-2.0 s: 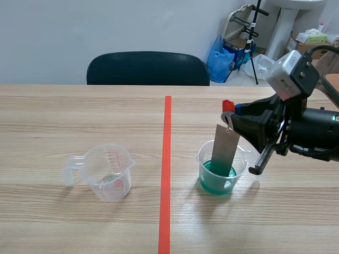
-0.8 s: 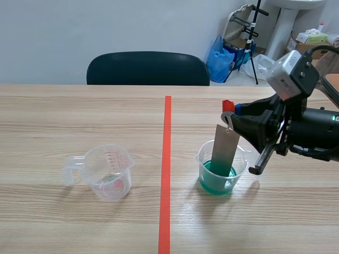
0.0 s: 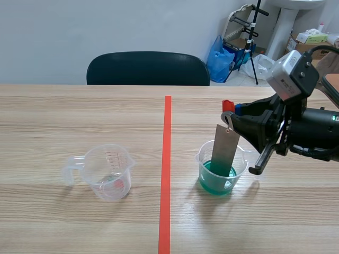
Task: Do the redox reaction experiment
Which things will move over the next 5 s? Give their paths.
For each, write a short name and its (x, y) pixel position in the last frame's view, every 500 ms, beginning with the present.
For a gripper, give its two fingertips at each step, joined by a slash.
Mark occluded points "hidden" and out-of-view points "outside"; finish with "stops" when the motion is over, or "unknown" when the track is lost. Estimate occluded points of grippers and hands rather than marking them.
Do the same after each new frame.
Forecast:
metal plate with red clip: (225, 145) (228, 137) (230, 131) (229, 116) (226, 101) (228, 96) (231, 94) (234, 91) stops
robot's right gripper: (228, 113)/(228, 112) (228, 112)/(228, 111) (234, 95)/(234, 95) (235, 71)/(235, 70) (231, 45)/(231, 44) (240, 37)/(241, 36) stops

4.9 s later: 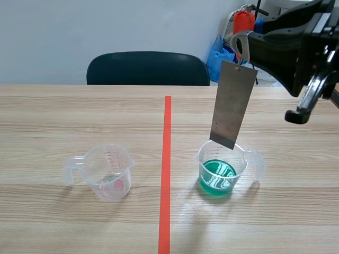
robot's left gripper: outside outside outside outside outside (76, 124)/(76, 124) (172, 123)/(172, 123) (190, 122)/(190, 122) (189, 121)/(189, 121) (177, 120)/(177, 120) (4, 167)/(4, 167)

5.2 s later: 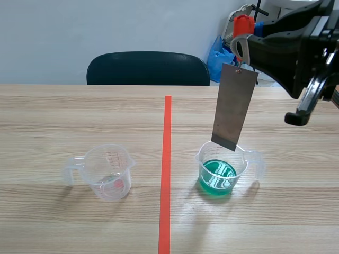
metal plate with red clip: (236, 94) (236, 94) (236, 94) (236, 94) (236, 94) (236, 94) (236, 94) (236, 94) (236, 94) (233, 93) (225, 92)
robot's right gripper: (240, 40)/(241, 39) (240, 40)/(241, 39) (240, 40)/(241, 39) (240, 40)/(241, 39) (240, 40)/(241, 39) (240, 40)/(241, 39) (240, 40)/(241, 39) (240, 40)/(241, 39) (240, 40)/(241, 39) (240, 40)/(241, 39) (224, 41)/(224, 40)

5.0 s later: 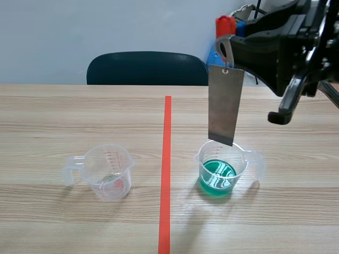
metal plate with red clip: (225, 92) (166, 79) (124, 90) (91, 102) (75, 108) stops
robot's right gripper: (224, 41)/(224, 40) (160, 24)/(161, 23) (110, 37)/(111, 36) (67, 48)/(68, 48) (49, 55)/(50, 55) stops

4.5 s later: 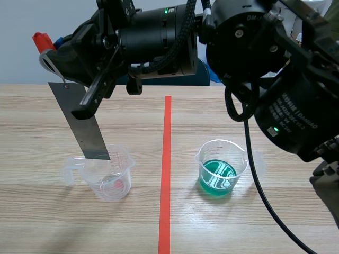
metal plate with red clip: (75, 108) (75, 108) (76, 109) (78, 111) (80, 114) (92, 122) (97, 140) (97, 143) (100, 149) (103, 146) (103, 145)
robot's right gripper: (49, 55)/(50, 55) (49, 55)/(50, 55) (49, 55)/(50, 55) (49, 55)/(50, 55) (52, 57)/(52, 57) (69, 89)/(70, 88) (78, 108)/(78, 107) (81, 110)/(81, 109) (86, 120)/(87, 119) (88, 114)/(88, 114) (88, 115)/(88, 114)

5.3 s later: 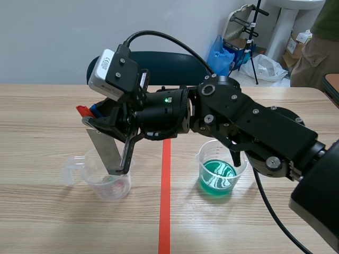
metal plate with red clip: (103, 145) (91, 166) (81, 182) (81, 180) stops
robot's right gripper: (88, 115)/(88, 114) (79, 149)/(96, 97) stops

